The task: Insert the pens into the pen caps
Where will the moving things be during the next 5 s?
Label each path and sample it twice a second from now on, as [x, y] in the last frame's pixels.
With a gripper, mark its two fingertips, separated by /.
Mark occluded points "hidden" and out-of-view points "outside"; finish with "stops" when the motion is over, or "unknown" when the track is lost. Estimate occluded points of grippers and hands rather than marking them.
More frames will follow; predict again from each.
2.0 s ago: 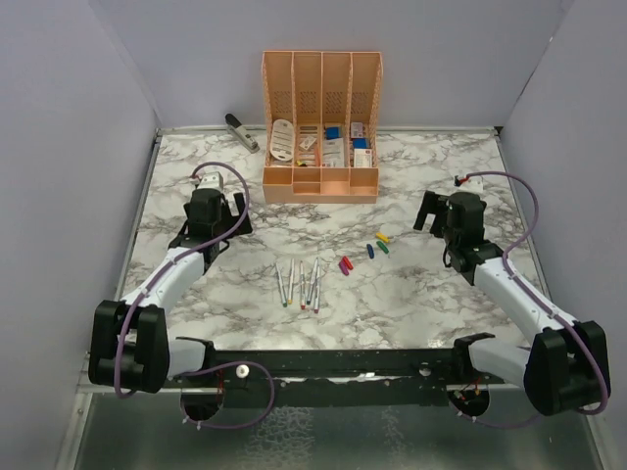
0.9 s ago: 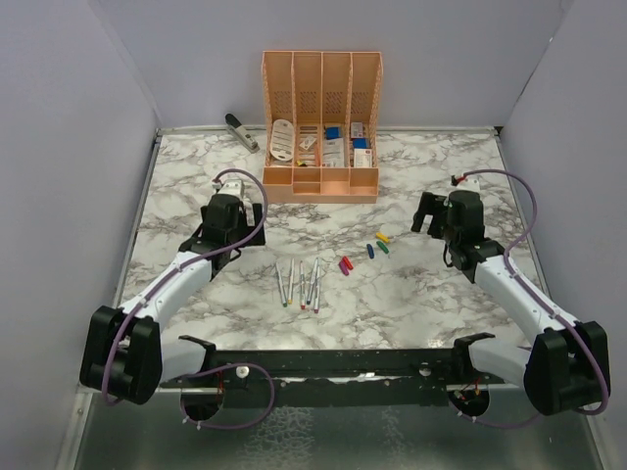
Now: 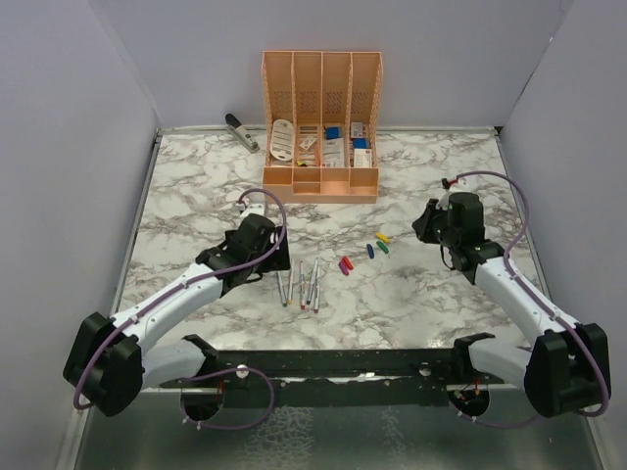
robot's left gripper: [252, 259]/[286, 257] [250, 258]/[285, 254] [252, 266]/[282, 262] [258, 276]/[282, 274] [265, 274]/[289, 273] [266, 276]/[287, 276] [267, 279]/[283, 279] [266, 283]/[282, 283] [269, 288]/[286, 288] [272, 294]/[283, 294] [274, 296]/[288, 296]
robot's right gripper: [413, 224]/[416, 224] [389, 216]/[399, 215] [379, 229]/[388, 227] [382, 229]/[391, 228] stops

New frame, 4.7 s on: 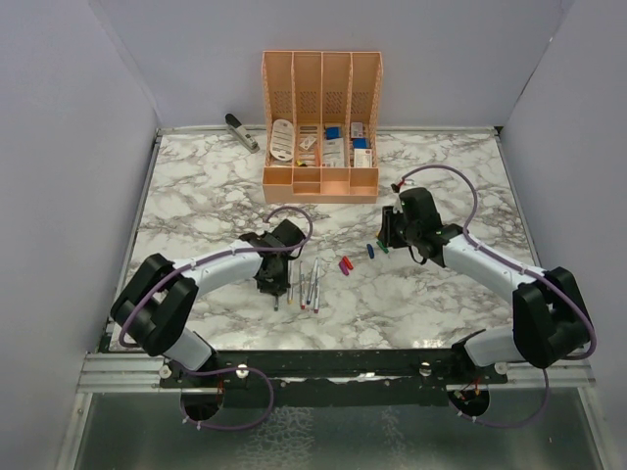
white pen with green end: [275, 288] [279, 287] [283, 287] [284, 285] [281, 280] [279, 274] [281, 264] [288, 248] [299, 234] [323, 229] [335, 226]
green pen cap: [382, 247] [382, 247] [382, 247] [382, 247] [382, 247] [382, 247] hidden hidden [363, 203] [351, 187] [347, 184]
robot's left gripper: [276, 294]/[281, 294] [275, 295]/[291, 296] [285, 296]/[286, 296] [284, 295]/[285, 295] [280, 285]/[281, 285] [279, 279]/[280, 279] [278, 275]/[279, 275] [280, 265]/[281, 266] [300, 239]/[302, 239] [324, 233]/[325, 233] [338, 233]/[339, 234]
robot's right gripper: [380, 236]/[388, 235] [382, 234]/[391, 233] [385, 234]/[393, 233] [387, 249]/[396, 249] [385, 254]/[394, 253] [380, 247]/[390, 245] [381, 245]/[386, 244] [379, 246]/[381, 246] [362, 198]/[363, 198] [350, 185]/[351, 185] [347, 181]/[348, 180]

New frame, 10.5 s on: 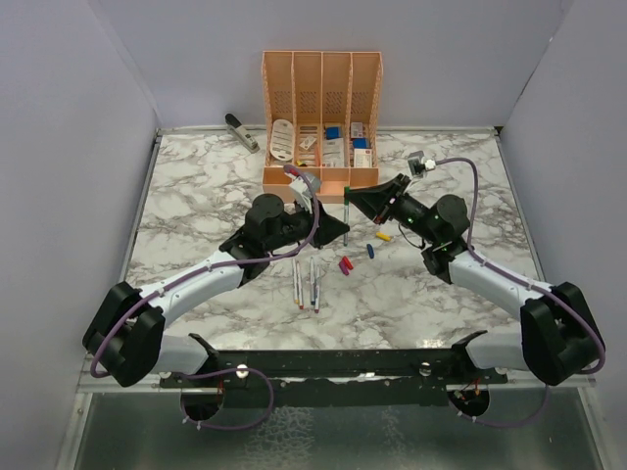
white pen with green end: [346, 217] [345, 216] [326, 226] [288, 233] [271, 230] [271, 231] hidden hidden hidden [271, 231] [271, 231]
green pen cap: [346, 196] [345, 194] [326, 204] [293, 213] hidden hidden hidden hidden hidden [273, 213] [273, 213]
robot's left gripper: [346, 223]/[347, 223] [345, 222]/[346, 222] [326, 232]/[327, 233] [284, 238]/[286, 238] [271, 237]/[273, 237] [268, 237]/[276, 237] [263, 229]/[276, 228] [286, 265]/[298, 266] [290, 277]/[297, 278] [288, 282]/[295, 283] [289, 284]/[296, 285]
robot's right gripper: [346, 195]/[347, 195] [345, 194]/[346, 193] [344, 178]/[352, 173] [351, 179]/[361, 177] [355, 200]/[365, 199] [357, 206]/[366, 205] [360, 209]/[368, 208] [364, 221]/[372, 221] [364, 219]/[373, 219] stops

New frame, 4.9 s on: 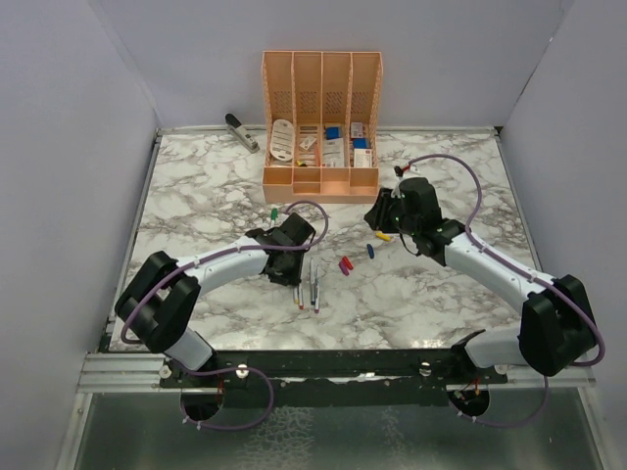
white pen with yellow end: [295, 281] [295, 281] [295, 280] [295, 280] [295, 280] [296, 280] [298, 271] [304, 245] [323, 243] [329, 242] [328, 241]
robot's left gripper: [289, 283]/[296, 284] [291, 285]/[298, 286] [291, 286]/[298, 287] [293, 284]/[298, 285] [293, 285]/[300, 287] [293, 287]/[294, 288] [292, 282]/[293, 282] [302, 248]/[303, 249] [327, 245]/[328, 245] stops
robot's right gripper: [366, 216]/[375, 217] [367, 217]/[375, 217] [368, 216]/[377, 216] [377, 216]/[386, 217] [380, 216]/[389, 216] [381, 213]/[390, 214] [386, 221]/[397, 221] [386, 223]/[398, 222] [383, 232]/[394, 229] [379, 238]/[390, 236] [381, 236]/[384, 236]

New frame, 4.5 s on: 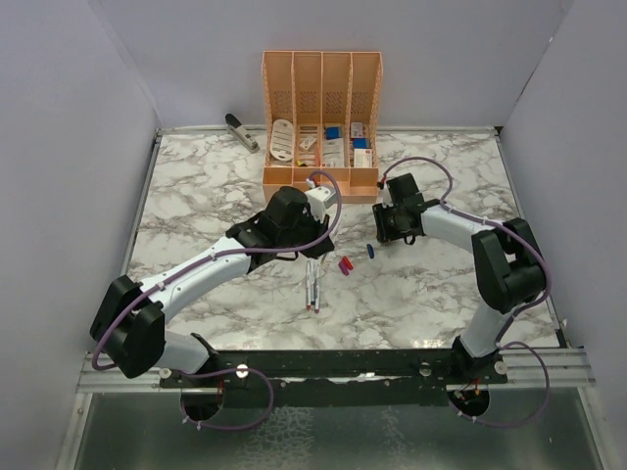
white pen with yellow end: [329, 242] [328, 241] [327, 240] [326, 240] [326, 240] [325, 239] [323, 237] [325, 234] [328, 232] [337, 231] [348, 219]
yellow pen cap: hidden hidden hidden hidden hidden hidden [378, 223] [376, 219] [372, 214] [364, 174] [359, 176]
robot's left gripper: [332, 246]/[333, 247] [331, 245]/[332, 245] [330, 244]/[330, 244] [329, 243]/[330, 244] [328, 245]/[329, 245] [327, 244]/[328, 244] [325, 241]/[326, 242] [323, 241]/[324, 241] [329, 235]/[330, 235] [338, 238]/[338, 239] [348, 225]/[349, 225]
robot's right gripper: [379, 238]/[390, 236] [381, 236]/[384, 236] [376, 232]/[383, 231] [372, 227]/[383, 225] [377, 230]/[391, 228] [371, 225]/[384, 222] [371, 221]/[378, 219] [373, 222]/[374, 221] [371, 220]/[373, 220] [364, 172]/[365, 171] [359, 173]/[360, 173]

